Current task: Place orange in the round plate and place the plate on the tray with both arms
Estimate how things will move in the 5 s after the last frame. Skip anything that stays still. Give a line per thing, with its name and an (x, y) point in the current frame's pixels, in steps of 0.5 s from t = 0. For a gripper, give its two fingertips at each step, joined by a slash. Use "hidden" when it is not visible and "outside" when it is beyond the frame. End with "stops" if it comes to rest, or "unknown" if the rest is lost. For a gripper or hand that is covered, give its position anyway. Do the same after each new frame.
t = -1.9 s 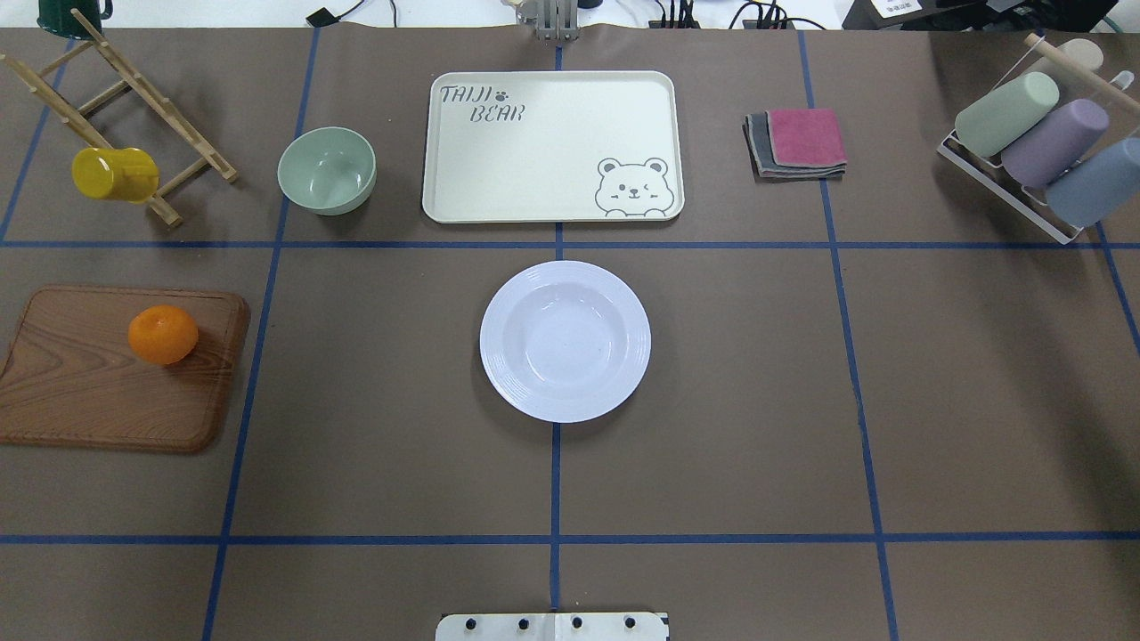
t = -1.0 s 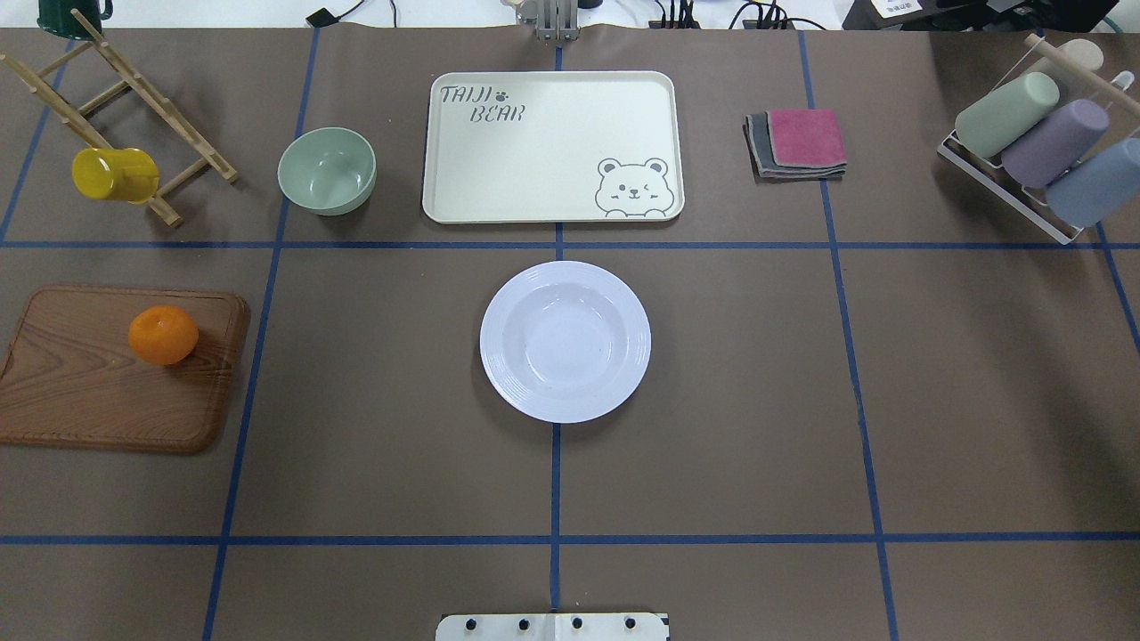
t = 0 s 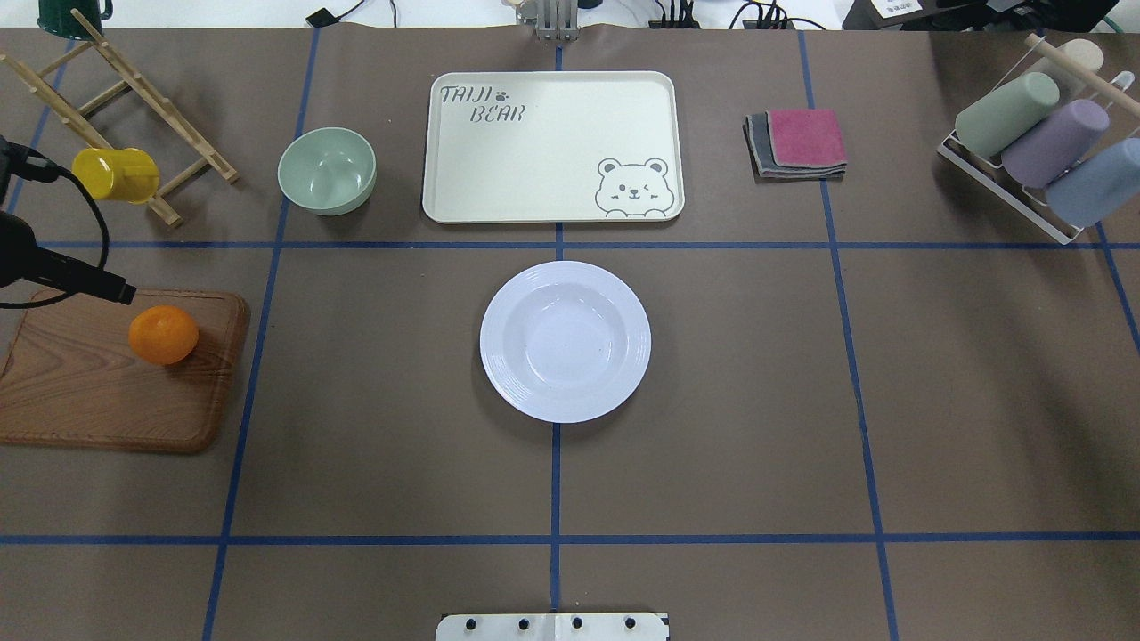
orange: (162, 335) (163, 335) (171, 336) (179, 338) (248, 312) (450, 305) (542, 318) (584, 342) stops
robot's left gripper: (60, 270)/(123, 290) (120, 303)/(181, 324) (136, 314)/(194, 333) (162, 315)/(209, 331) (255, 285)/(305, 293) (437, 291)/(491, 292) (537, 320)/(591, 318) (553, 322)/(619, 320) (432, 249)/(500, 254) (137, 182)/(200, 201) outside
robot's right gripper: outside outside outside outside (1131, 227)/outside (1051, 227)/(1126, 228) (1011, 228)/(1084, 231) (973, 213)/(1044, 225) (908, 193)/(969, 226) (806, 213)/(849, 265) (706, 292)/(738, 348)

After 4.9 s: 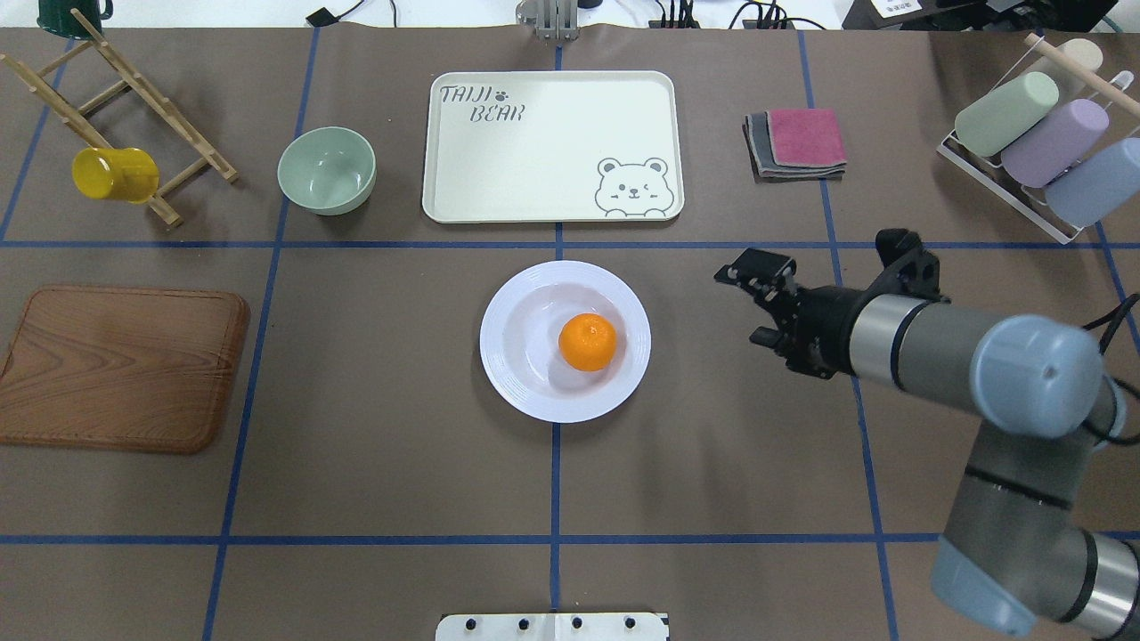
orange: (588, 342) (588, 342) (588, 342) (588, 342) (584, 324) (576, 291) (569, 258) (564, 150) (550, 116) (551, 121) (562, 125)
white round plate: (565, 340) (565, 340) (565, 340) (565, 340) (566, 327) (567, 303) (569, 279) (561, 173) (552, 136) stops
robot's right gripper: (722, 274)/(756, 330) (667, 355)/(691, 411) (642, 382)/(665, 433) (622, 380)/(639, 419) (613, 364)/(621, 386) (616, 342)/(618, 347) (634, 275)/(635, 278) (619, 183)/(619, 185) (592, 151)/(592, 154) (627, 169)/(651, 203) (754, 138)/(812, 168)

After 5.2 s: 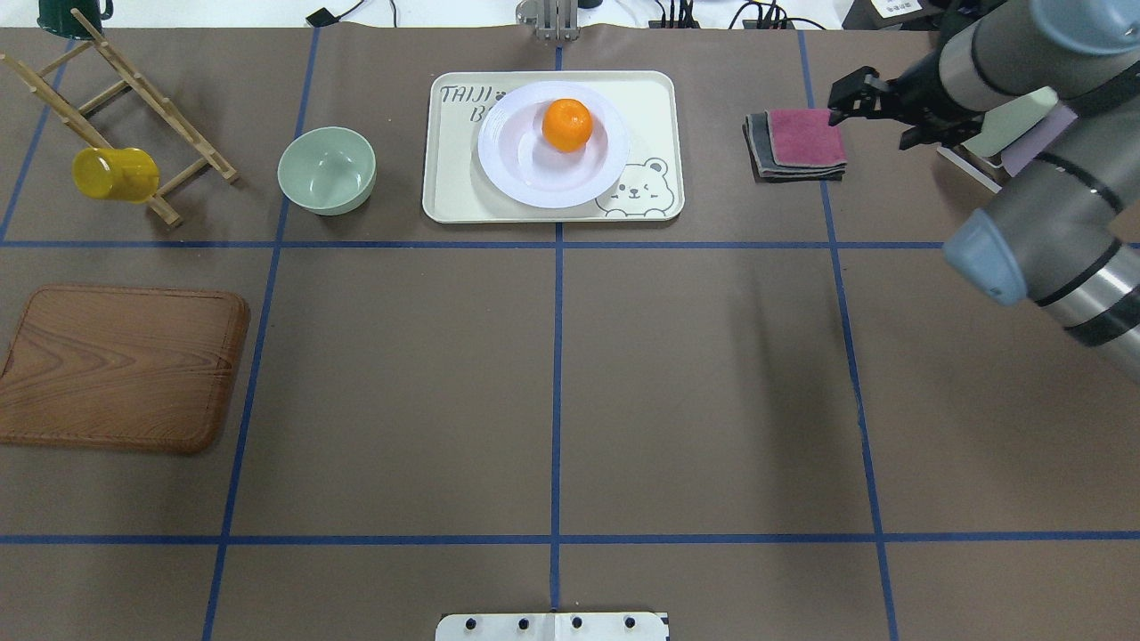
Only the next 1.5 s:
robot's right gripper: (834, 123)/(900, 145) (1065, 149)/(1138, 145) outside outside

